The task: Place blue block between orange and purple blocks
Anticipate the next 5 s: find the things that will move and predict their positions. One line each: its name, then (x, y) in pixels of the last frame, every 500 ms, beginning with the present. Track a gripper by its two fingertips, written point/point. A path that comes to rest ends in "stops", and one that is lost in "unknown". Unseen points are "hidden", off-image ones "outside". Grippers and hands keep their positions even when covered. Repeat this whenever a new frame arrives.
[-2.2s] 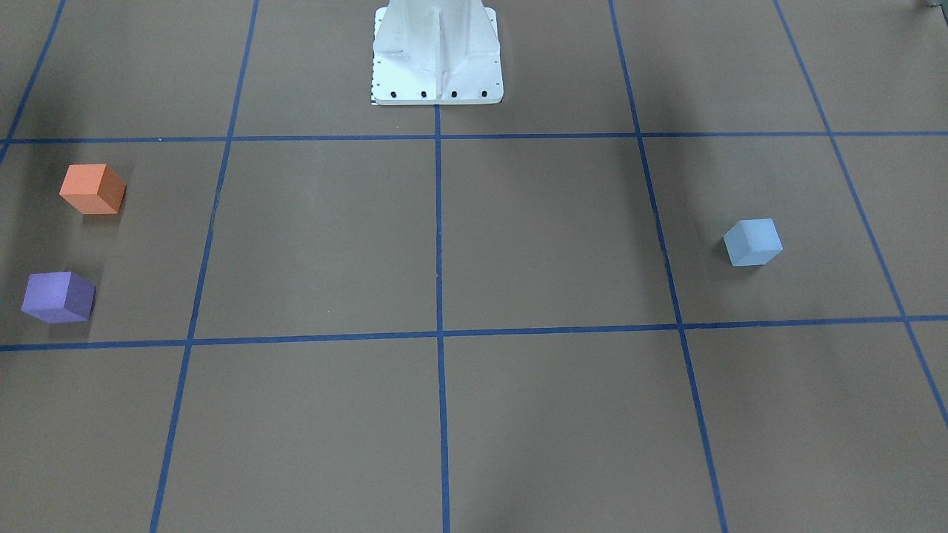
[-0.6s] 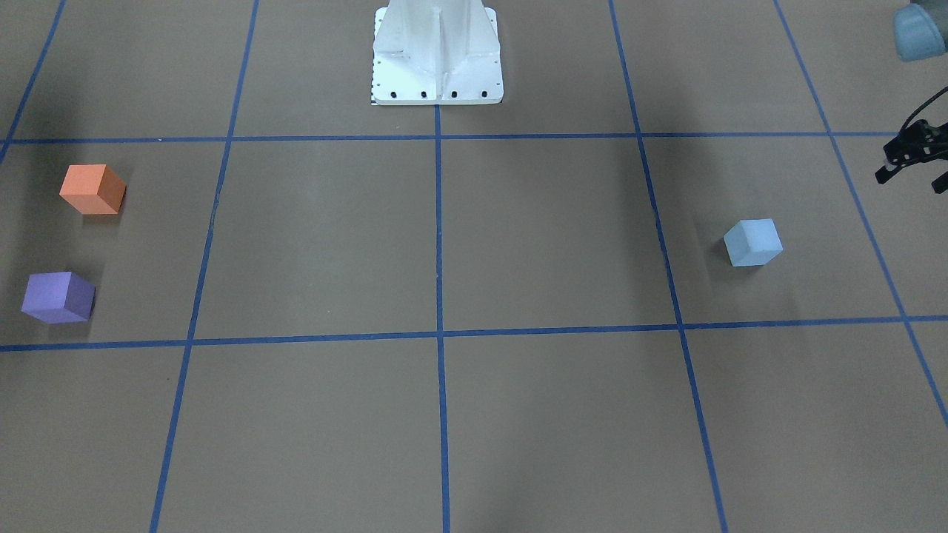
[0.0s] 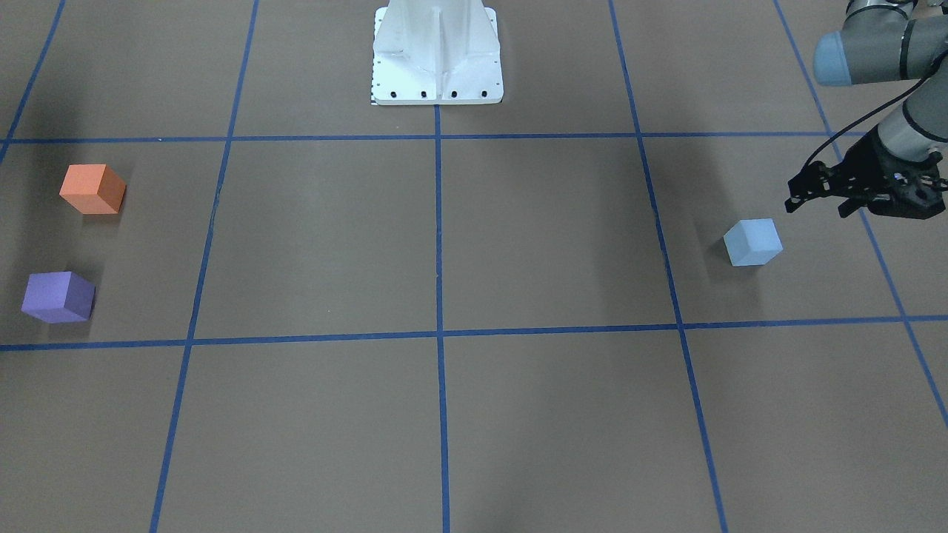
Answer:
light blue block: (752, 243) (752, 243) (747, 247) (739, 253) (621, 248) (498, 244) (375, 239) (360, 243) stops
robot's left gripper: (838, 214)/(788, 209) (787, 228)/(740, 226) (772, 232)/(727, 232) (753, 246)/(724, 245) (657, 243)/(629, 243) (473, 206)/(444, 207) (384, 223)/(354, 224) (386, 228)/(339, 229) (394, 226)/(338, 227) (524, 228)/(469, 228) (617, 218)/(563, 216)
robot's right gripper: outside outside outside outside outside outside outside outside (68, 221)/(11, 234) (257, 247)/(205, 239) (366, 239)/(321, 223)

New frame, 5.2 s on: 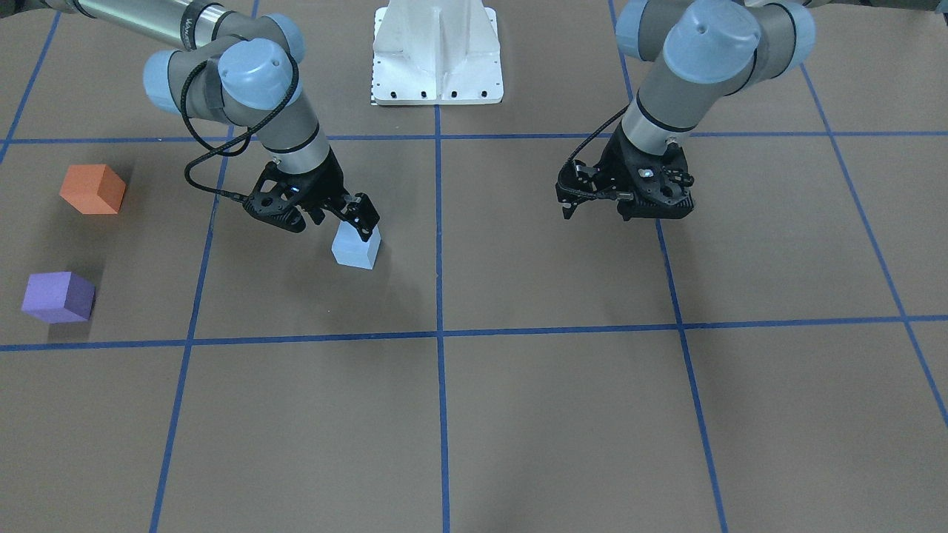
light blue block: (357, 246) (357, 246) (356, 246) (354, 247) (272, 245) (153, 242) (59, 240) (64, 242) (68, 243) (73, 244) (78, 243)
robot's right gripper: (371, 245)/(326, 228) (373, 254)/(329, 237) (378, 255)/(334, 238) (381, 254)/(341, 240) (299, 259)/(271, 251) (110, 243)/(79, 238) (71, 239)/(42, 234) (71, 240)/(44, 236) (75, 243)/(49, 239) (88, 242)/(61, 239) (91, 241)/(65, 238)

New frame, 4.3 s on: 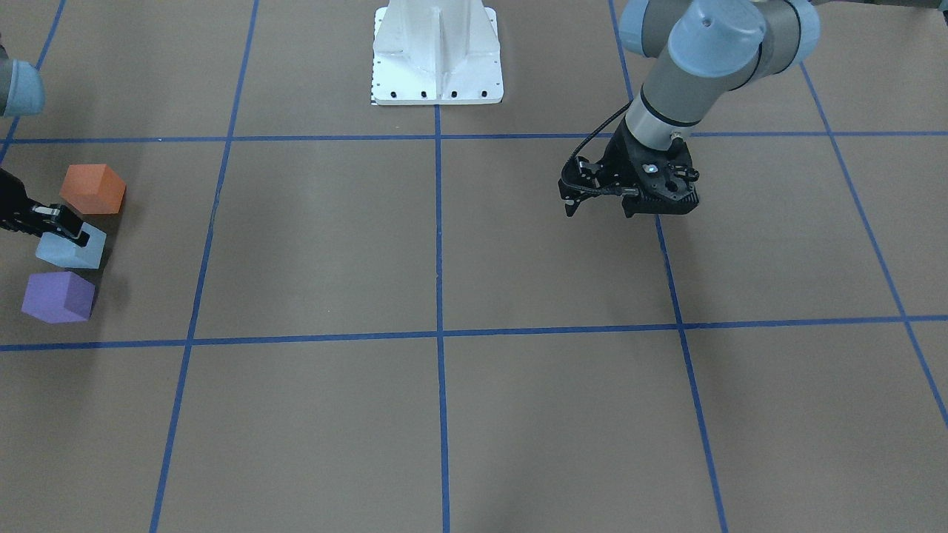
robot's left gripper: (625, 214)/(571, 212) (624, 213)/(571, 211) (625, 213)/(571, 211) (624, 213)/(570, 211) (624, 213)/(570, 211) (636, 207)/(582, 205) (746, 194)/(689, 190) (902, 193)/(841, 182) outside/(947, 187) outside outside
robot's right gripper: (84, 242)/(58, 239) (90, 241)/(63, 238) (92, 241)/(65, 238) (91, 242)/(63, 239) (97, 239)/(49, 234) (68, 220)/(19, 219) outside outside outside outside outside

